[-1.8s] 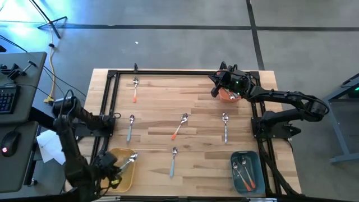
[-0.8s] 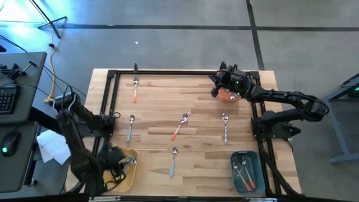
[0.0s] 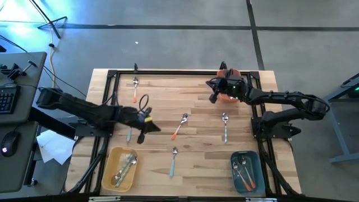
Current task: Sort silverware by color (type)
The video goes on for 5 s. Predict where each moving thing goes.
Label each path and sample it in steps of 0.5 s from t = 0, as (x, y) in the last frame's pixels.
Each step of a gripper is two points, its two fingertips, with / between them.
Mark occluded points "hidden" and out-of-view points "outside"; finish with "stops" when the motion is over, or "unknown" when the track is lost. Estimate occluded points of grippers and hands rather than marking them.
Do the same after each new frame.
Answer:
robot's left gripper: (160, 131)/(160, 131) (173, 116)/(173, 116) (173, 105)/(173, 105) (172, 99)/(172, 99) (169, 92)/(169, 92) (165, 91)/(165, 91) (158, 93)/(159, 96) (145, 108)/(146, 110) (127, 123)/(131, 128) (128, 124)/(133, 128) (133, 125)/(133, 126)
robot's right gripper: (206, 82)/(206, 82) (211, 92)/(211, 92) (218, 107)/(220, 105) (218, 113)/(221, 109) (206, 114)/(209, 109) (191, 101)/(191, 101) (187, 92)/(187, 92) (178, 101)/(178, 101) (176, 111)/(176, 111) (175, 120)/(175, 120) (175, 118)/(175, 118)

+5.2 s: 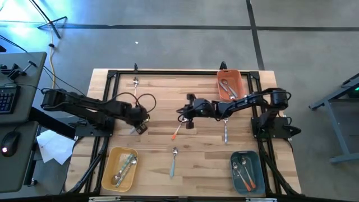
spoon with grey handle: (140, 124) (166, 104) (176, 96) (178, 95) (185, 90) (216, 82) (227, 83) (228, 86) stops
robot's left gripper: (141, 122)/(142, 122) (168, 102)/(168, 102) (177, 94)/(177, 94) (178, 94)/(178, 94) (178, 95)/(179, 99) (173, 100)/(175, 106) (173, 101)/(175, 106) (173, 101)/(174, 106) (173, 102)/(174, 107) (173, 110)/(174, 115) (172, 119)/(173, 124)
robot's right gripper: (176, 111)/(176, 111) (181, 111)/(181, 111) (176, 101)/(180, 95) (175, 95)/(176, 93) (183, 89)/(183, 89) (223, 75)/(224, 75) (228, 81)/(228, 81) (228, 85)/(229, 85) (228, 85)/(230, 84) (227, 83)/(229, 82) (206, 105)/(207, 103)

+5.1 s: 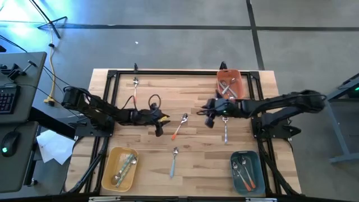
spoon with orange handle: (180, 126) (180, 126) (180, 126) (183, 128) (198, 140) (228, 162) (244, 172) stops
robot's left gripper: (170, 117)/(171, 121) (165, 116)/(165, 117) (164, 116)/(164, 118) (164, 116)/(164, 118) (164, 116)/(165, 117) (165, 116)/(165, 118) (165, 116)/(165, 118) (165, 116)/(165, 118) (165, 119)/(165, 121) stops
robot's right gripper: (201, 109)/(202, 107) (184, 121)/(183, 114) (181, 126)/(179, 120) (183, 125)/(182, 125) (198, 138)/(198, 138) (232, 166)/(232, 166) (249, 174)/(249, 174) (245, 172)/(246, 172) (240, 160)/(242, 158) (208, 145)/(208, 145) (184, 144)/(184, 144)

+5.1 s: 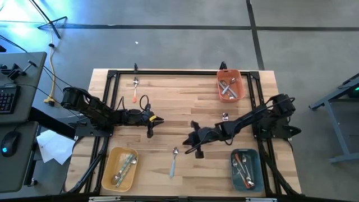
spoon with grey handle: (173, 162) (173, 162) (173, 162) (172, 161) (173, 155) (187, 138) (206, 114) (226, 91) (230, 87) stops
robot's right gripper: (183, 144)/(183, 144) (179, 146)/(179, 146) (177, 150)/(177, 148) (175, 159)/(173, 156) (176, 155)/(176, 155) (191, 135)/(191, 135) (225, 96)/(225, 96) (229, 87)/(229, 87) (229, 89)/(230, 89) (234, 92)/(236, 91) (224, 120)/(228, 118)

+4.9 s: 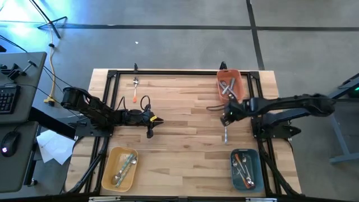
spoon with pale patterned handle: (225, 128) (226, 128) (214, 121) (195, 113) (183, 121) (183, 122) (183, 126) (183, 128) (167, 135) (141, 147) (133, 156)
robot's left gripper: (164, 121)/(164, 122) (164, 121)/(164, 122) (164, 120)/(164, 121) (170, 123)/(170, 126) (178, 119)/(177, 128) (183, 123)/(182, 132) (190, 128)/(188, 135) (189, 131)/(189, 132) (180, 129)/(180, 129) (143, 148)/(143, 148) (124, 165)/(124, 165)
robot's right gripper: (227, 117)/(229, 116) (225, 124)/(228, 123) (216, 121)/(216, 121) (195, 111)/(195, 111) (184, 121)/(184, 121) (183, 122)/(183, 122) (183, 126)/(183, 126) (183, 128)/(183, 127) (185, 123)/(187, 117) (193, 122)/(193, 122) (193, 122)/(193, 121)

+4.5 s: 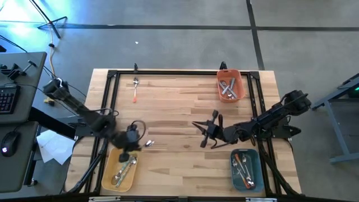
spoon with pale patterned handle: (141, 147) (133, 156) (127, 164) (123, 167) stops
robot's left gripper: (143, 148)/(143, 148) (124, 165)/(124, 165) (119, 169)/(119, 170) (119, 171)/(119, 172) (118, 171)/(118, 172) (117, 171)/(119, 173) (116, 171)/(117, 174) (129, 162)/(129, 164) (147, 131)/(147, 132) (149, 105)/(152, 108) (139, 99)/(144, 102)

